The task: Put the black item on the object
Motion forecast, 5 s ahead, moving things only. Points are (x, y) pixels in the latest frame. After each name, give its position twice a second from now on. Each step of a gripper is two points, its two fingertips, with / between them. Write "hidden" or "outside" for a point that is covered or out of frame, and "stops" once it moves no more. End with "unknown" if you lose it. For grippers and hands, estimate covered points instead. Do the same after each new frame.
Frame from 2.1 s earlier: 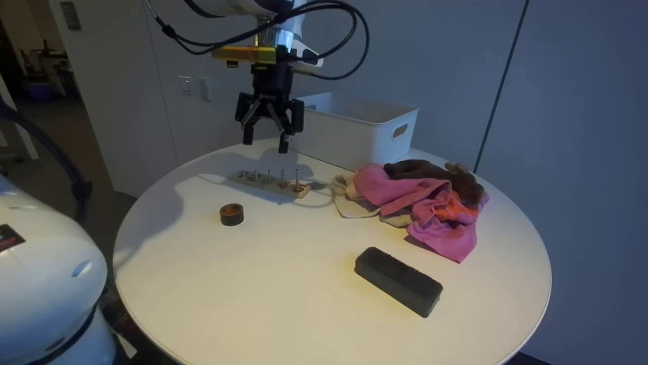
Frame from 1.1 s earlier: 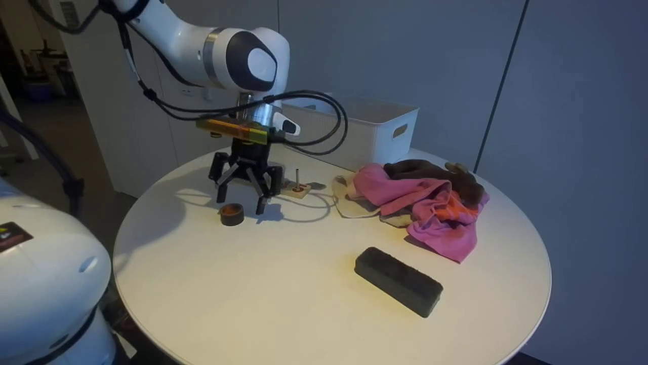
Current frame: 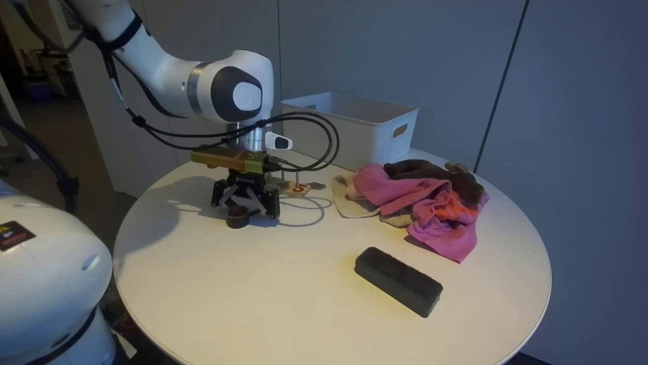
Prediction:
black tape roll: (238, 217) (238, 217) (238, 217) (238, 217) (238, 217) (239, 215) (242, 213) (246, 203) (253, 175) (262, 150) (287, 149)
gripper: (253, 230)/(238, 228) (261, 227)/(233, 222) (279, 203)/(245, 199) (269, 216)/(235, 211) (255, 218)/(227, 212) (258, 218)/(224, 212) (251, 221)/(231, 217) (258, 204)/(237, 205) (256, 170)/(235, 176) (272, 146)/(254, 155) (300, 140)/(282, 148)

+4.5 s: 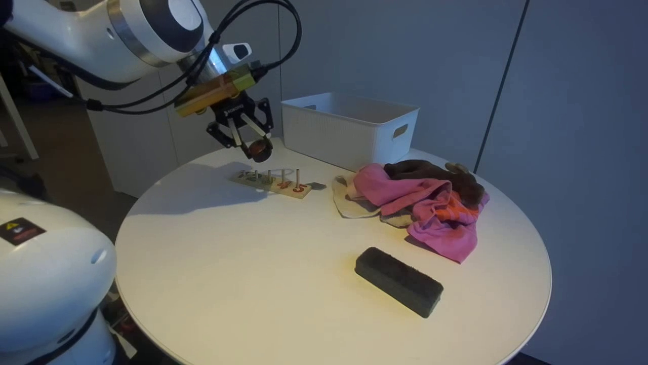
black tape roll: (260, 150) (285, 149) (299, 154) (303, 159) (303, 164) (305, 156) (295, 160) (288, 164) (291, 168) (293, 177) (291, 188)
gripper: (270, 148)/(251, 156) (299, 139)/(281, 147) (311, 154)/(292, 159) (312, 157)/(294, 162) (312, 165)/(294, 169) (315, 153)/(298, 160) (305, 159)/(287, 165) (300, 162)/(280, 169) (301, 166)/(283, 172) (306, 172)/(284, 179) (310, 169)/(276, 179)

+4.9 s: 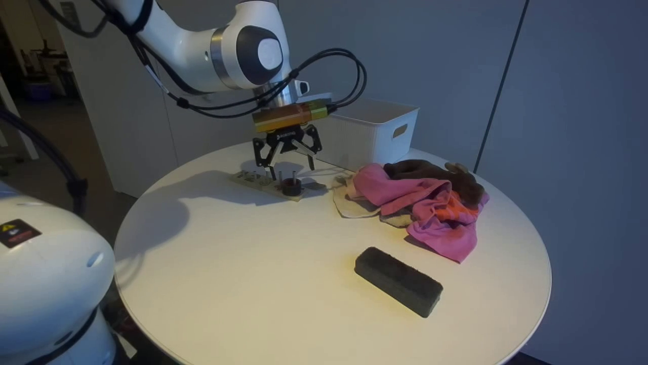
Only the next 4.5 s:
gripper: (311, 169)/(276, 179) (310, 172)/(275, 181) (314, 177)/(280, 185) (314, 182)/(283, 188) (310, 185)/(293, 188) (310, 184)/(293, 187) (314, 182)/(287, 187) (320, 180)/(287, 186) (311, 168)/(274, 177) (305, 163)/(266, 174)

